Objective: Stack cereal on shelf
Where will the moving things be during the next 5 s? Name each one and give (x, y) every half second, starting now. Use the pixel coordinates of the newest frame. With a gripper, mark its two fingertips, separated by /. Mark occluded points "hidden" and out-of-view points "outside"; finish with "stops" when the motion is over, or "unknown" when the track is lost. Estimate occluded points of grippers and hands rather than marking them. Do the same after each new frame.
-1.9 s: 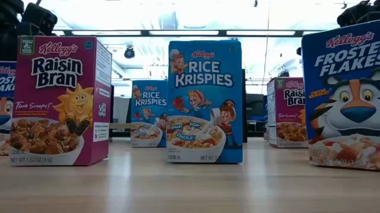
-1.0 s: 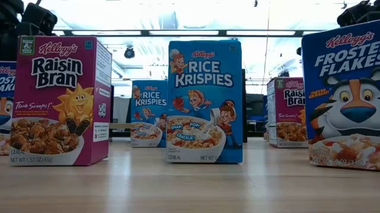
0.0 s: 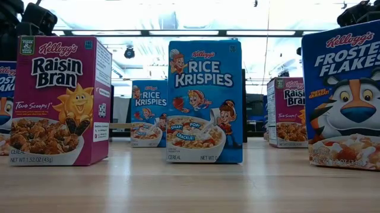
robot's left gripper: (97, 55)/(97, 55) (97, 51)/(97, 51) (86, 2)/(86, 2) outside outside (150, 8)/(150, 8) (156, 26)/(156, 26) (156, 53)/(153, 48) (158, 74)/(153, 71) (158, 80)/(153, 78) (154, 87)/(149, 86)
robot's right gripper: (295, 65)/(295, 65) (294, 51)/(294, 51) (296, 23)/(296, 23) (289, 12)/(289, 12) (276, 1)/(276, 1) outside outside outside outside stops

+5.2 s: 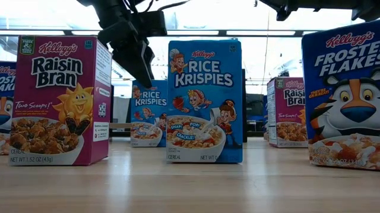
blue Rice Krispies box: (151, 114) (151, 113) (148, 91) (135, 87) (127, 87) (126, 93) (126, 100) (125, 103) stops
robot's left gripper: (155, 87)/(150, 86) (155, 86)/(151, 86) (154, 65)/(148, 65) (141, 56)/(135, 57) (131, 73)/(127, 74) (131, 83)/(127, 83) (131, 85)/(128, 86) (131, 85)/(128, 87) (131, 86)/(127, 87) (132, 77)/(128, 79) (136, 70)/(134, 69)

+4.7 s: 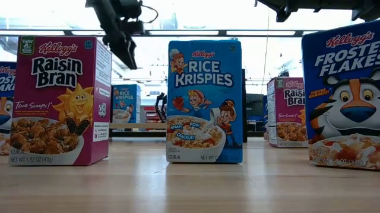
robot's left gripper: (136, 68)/(133, 68) (138, 76)/(138, 76) (136, 84)/(136, 84) (132, 87)/(132, 87) (129, 89)/(129, 89) (142, 84)/(142, 84) (144, 88)/(144, 88) (141, 88)/(141, 88) (122, 82)/(122, 82) (123, 98)/(123, 98) (127, 99)/(127, 99)

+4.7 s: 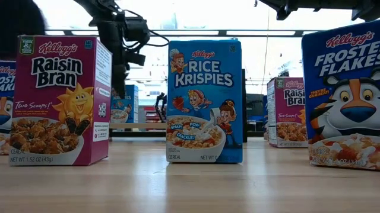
robot's left gripper: (124, 97)/(124, 97) (126, 102)/(126, 102) (126, 103)/(126, 103) (126, 104)/(126, 104) (127, 109)/(127, 109) (130, 108)/(130, 108) (123, 108)/(123, 108) (122, 95)/(122, 95) (123, 91)/(123, 91) (121, 94)/(121, 94) (122, 98)/(122, 98)

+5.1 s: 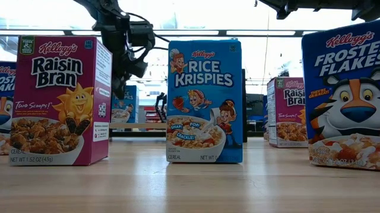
robot's left gripper: (122, 98)/(122, 98) (124, 102)/(124, 102) (124, 108)/(124, 108) (124, 109)/(124, 109) (125, 111)/(125, 111) (149, 71)/(149, 71) (151, 22)/(151, 22) (141, 17)/(141, 17) (126, 4)/(126, 4) (126, 5)/(126, 5) (128, 9)/(128, 9)
robot's right gripper: outside outside outside outside outside outside (243, 5)/(243, 5) (265, 39)/(265, 39) (277, 59)/(277, 59) (289, 75)/(281, 79) (293, 76)/(284, 83)

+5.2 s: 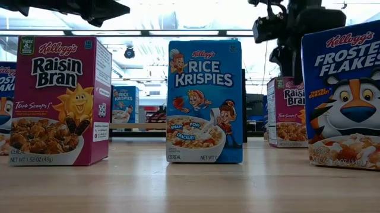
purple Raisin Bran box: (293, 112) (282, 98) (259, 75) (198, 36) (184, 74) (180, 94) (180, 101) (180, 101) (178, 101) (171, 101) (169, 101)
robot's right gripper: (295, 86)/(286, 92) (290, 90)/(285, 93) (257, 44)/(254, 51) (198, 20)/(198, 25) (182, 63)/(183, 64) (175, 82)/(176, 82) (174, 75)/(176, 76) (195, 55)/(196, 57) (197, 81)/(197, 81) (183, 88)/(183, 88) (182, 69)/(182, 69)

